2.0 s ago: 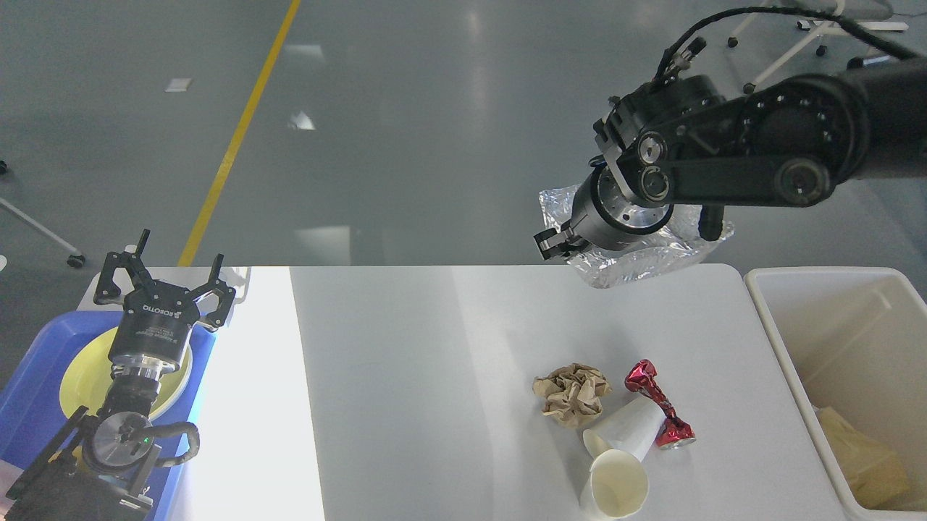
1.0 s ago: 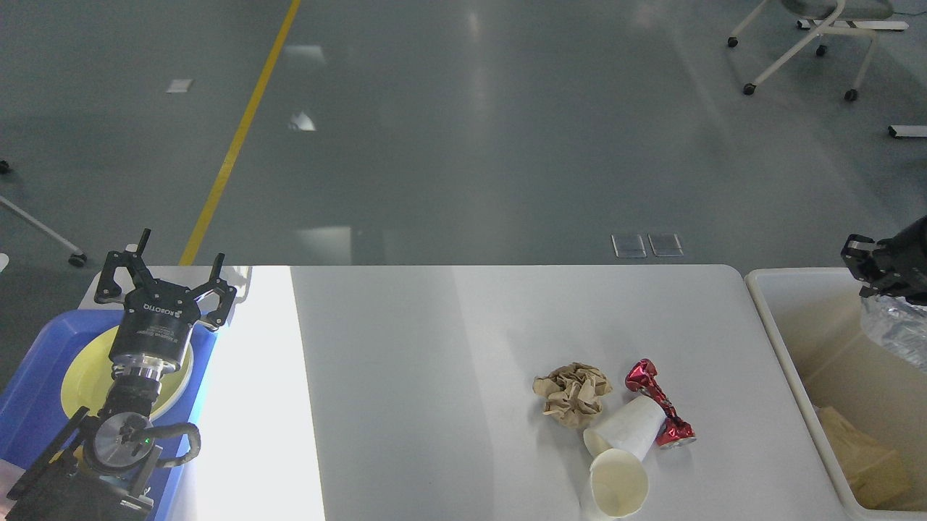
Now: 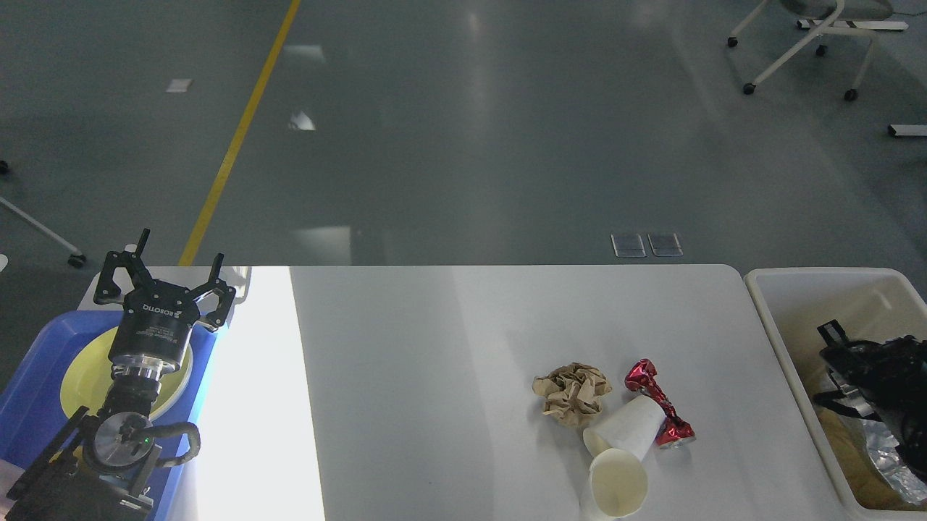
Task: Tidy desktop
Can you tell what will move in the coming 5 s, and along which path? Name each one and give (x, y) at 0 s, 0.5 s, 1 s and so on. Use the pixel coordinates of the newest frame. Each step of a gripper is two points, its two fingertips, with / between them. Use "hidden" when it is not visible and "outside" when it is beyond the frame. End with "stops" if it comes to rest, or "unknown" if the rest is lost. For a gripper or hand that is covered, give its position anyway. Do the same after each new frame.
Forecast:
crumpled silver foil tray: (892, 449) (883, 453) (859, 452) stops
robot's right gripper: (849, 358)/(849, 358) (844, 373)/(844, 373) (852, 334)/(889, 386) (843, 301)/(890, 347) (763, 265)/(834, 271) (694, 278)/(780, 272) (672, 309)/(761, 301) (653, 363)/(737, 358) (635, 437)/(707, 437) (623, 484)/(689, 486) (638, 482)/(647, 483)

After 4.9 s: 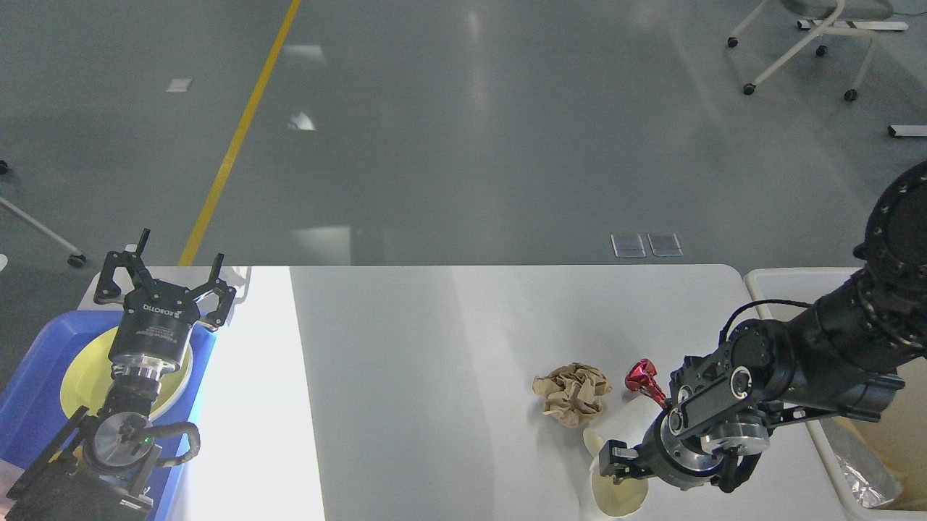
white paper cup: (616, 485) (614, 487) (612, 488) (659, 362) (706, 315) (794, 312) (867, 342) (862, 395) (856, 433) (850, 441) hidden
robot's right gripper: (634, 480)/(652, 482) (641, 493)/(641, 493) (629, 495)/(629, 495) (672, 364)/(672, 364) (725, 325)/(725, 325) (837, 323)/(837, 323) (905, 356)/(905, 356) (885, 409)/(885, 409) (889, 442)/(889, 442) (867, 414)/outside (842, 386)/(906, 421)

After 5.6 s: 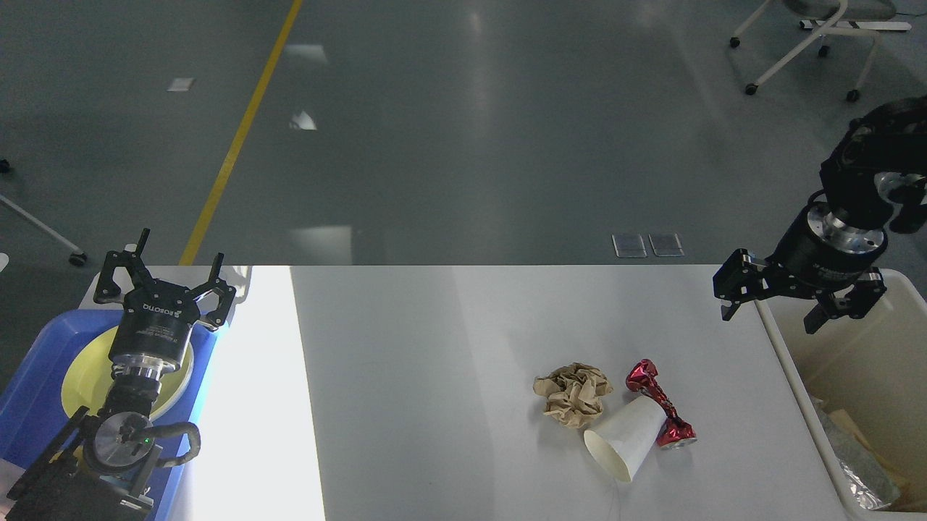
white paper cup: (624, 437) (624, 437) (624, 437) (624, 437) (624, 437) (624, 437) (621, 436) (620, 437) (615, 437) (616, 416) (618, 377)
crumpled brown paper ball: (572, 394) (572, 394) (572, 394) (572, 394) (572, 394) (571, 393) (565, 388) (561, 374) stops
robot's right gripper: (726, 318)/(801, 330) (661, 316)/(747, 316) (628, 303)/(712, 305) (613, 341)/(681, 358) (618, 403)/(673, 441) (603, 421)/(643, 458) (597, 408)/(638, 458) (596, 414)/(631, 454) (607, 438)/(607, 438) (593, 436)/(593, 436) (608, 370)/(608, 370)

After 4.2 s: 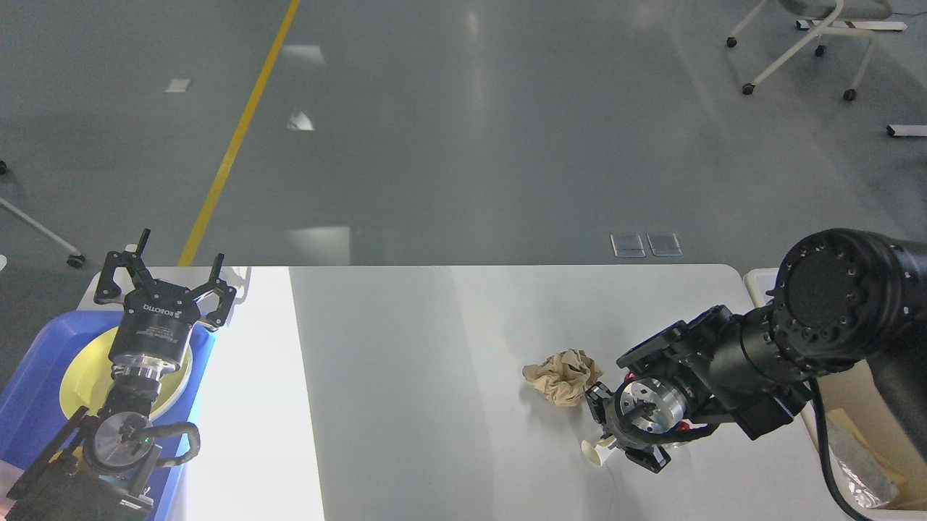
white paper cup: (614, 437) (617, 399) (656, 360) (794, 338) (887, 369) (894, 402) hidden hidden hidden hidden hidden
robot's right gripper: (604, 441)/(604, 441) (585, 409)/(585, 409) (632, 368)/(632, 368) (815, 314)/(815, 314) (908, 361)/(908, 361) (896, 420)/(896, 420) (866, 422)/(925, 468) (875, 418)/outside (852, 391)/(918, 426) (775, 324)/(850, 330) (731, 319)/(820, 312)

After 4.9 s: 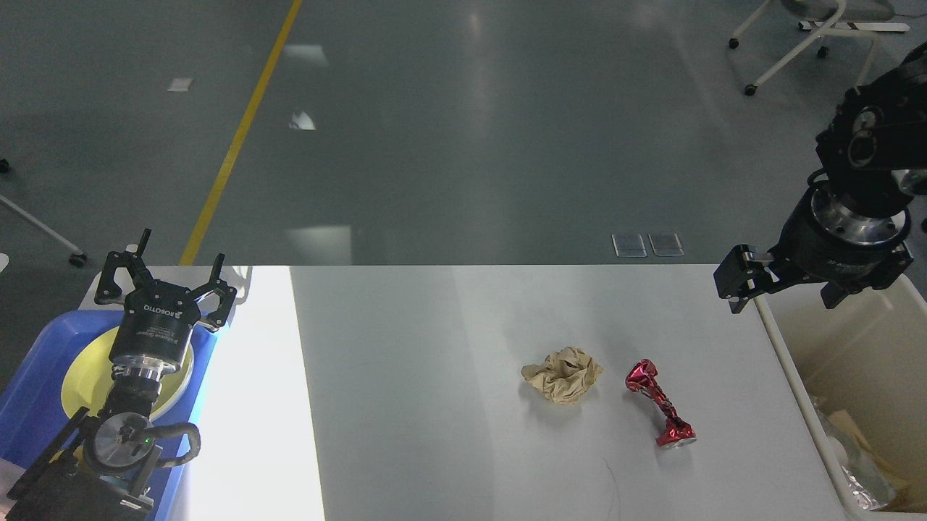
crumpled brown paper ball: (561, 375) (561, 375) (561, 375) (560, 375) (560, 376) (559, 377) (559, 383) (558, 383) (558, 382) (617, 370) (690, 355)
robot's right gripper: (733, 308)/(818, 303) (705, 324)/(795, 318) (654, 323)/(738, 323) (560, 339)/(623, 367) (546, 354)/(593, 391) (532, 355)/(572, 396) (553, 368)/(571, 389) (558, 383)/(558, 383) (562, 380)/(562, 380) (601, 365)/(601, 365) (690, 346)/(690, 346)

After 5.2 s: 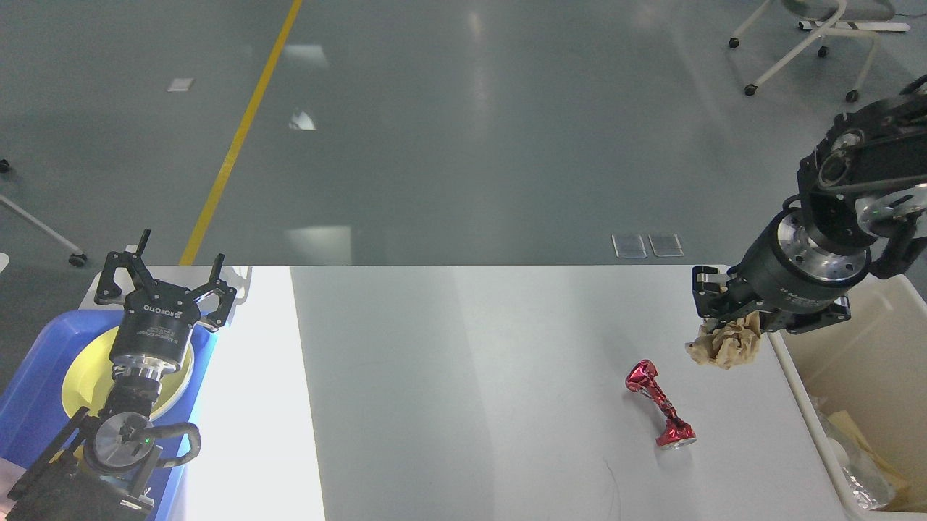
robot's right gripper: (716, 331)/(716, 331) (860, 369)/(860, 369) (896, 419)/(896, 419) (898, 446)/(898, 446) (876, 418)/outside (878, 423)/outside (865, 356)/outside (784, 288)/(863, 296) (713, 301)/(801, 293) (701, 311)/(785, 301) (643, 327)/(714, 326)

